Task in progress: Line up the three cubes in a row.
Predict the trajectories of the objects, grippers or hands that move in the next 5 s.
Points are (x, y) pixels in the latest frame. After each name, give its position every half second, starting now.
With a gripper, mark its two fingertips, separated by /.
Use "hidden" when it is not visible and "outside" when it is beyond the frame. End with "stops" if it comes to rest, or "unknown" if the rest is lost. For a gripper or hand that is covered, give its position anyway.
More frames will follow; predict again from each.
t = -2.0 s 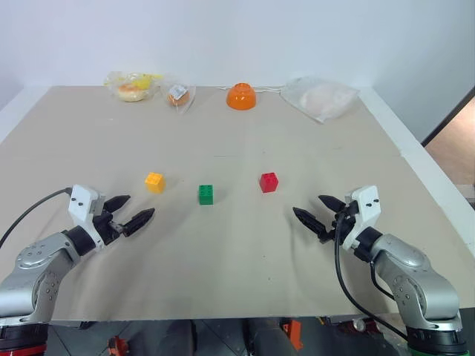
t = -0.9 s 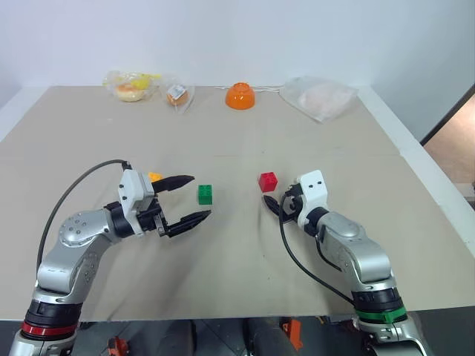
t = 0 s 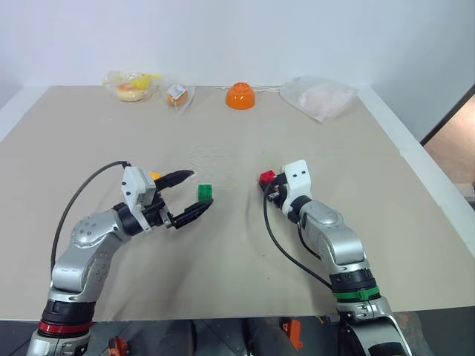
red toy brick: (268, 181) (269, 205) (274, 220) (255, 229) (260, 229) (268, 228) stops
left gripper: (194, 172)/(214, 199) (195, 183)/(209, 216) (193, 186)/(203, 220) (191, 189)/(202, 221) (191, 190)/(203, 222) (191, 192)/(203, 224) (191, 191)/(203, 223) (176, 197)/(193, 221) (190, 196)/(206, 218) (196, 184)/(210, 204) (207, 184)/(218, 200)
right gripper: (274, 177)/(260, 182) (273, 199)/(263, 213) (274, 210)/(269, 227) (254, 218)/(252, 238) (258, 219)/(256, 238) (266, 218)/(264, 237) (266, 217)/(265, 243) (292, 197)/(293, 229) (275, 178)/(272, 214) (270, 183)/(266, 217) (272, 184)/(266, 218)

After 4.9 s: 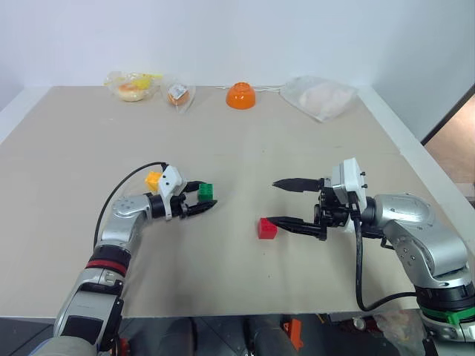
green toy brick: (206, 194) (210, 194) (214, 195) (218, 212) (225, 220) (224, 226) stops
left gripper: (206, 183)/(217, 200) (208, 187)/(218, 200) (212, 188)/(220, 200) (217, 202)/(224, 217) (225, 210)/(232, 226) (222, 214)/(229, 232) (214, 208)/(221, 231) (206, 202)/(214, 229) (183, 201)/(194, 225) (154, 197)/(173, 213) (145, 192)/(167, 205)

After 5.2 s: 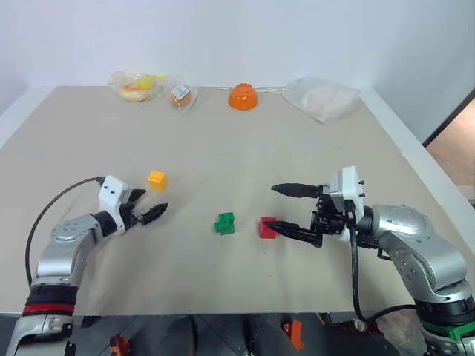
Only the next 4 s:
yellow toy brick: (155, 182) (155, 182) (156, 183) (164, 190) (175, 205) (186, 221) (189, 224) stops
left gripper: (147, 191)/(168, 203) (152, 177)/(176, 188) (153, 175)/(177, 185) (160, 187)/(178, 194) (175, 201)/(188, 212) (191, 215)/(198, 231) (198, 218)/(201, 237) (187, 214)/(189, 243) (140, 200)/(151, 223)
right gripper: (270, 188)/(262, 222) (276, 179)/(264, 212) (280, 165)/(266, 195) (278, 171)/(266, 202) (282, 178)/(272, 210) (286, 185)/(277, 218) (287, 187)/(277, 219) (288, 186)/(278, 219) (302, 195)/(292, 224)

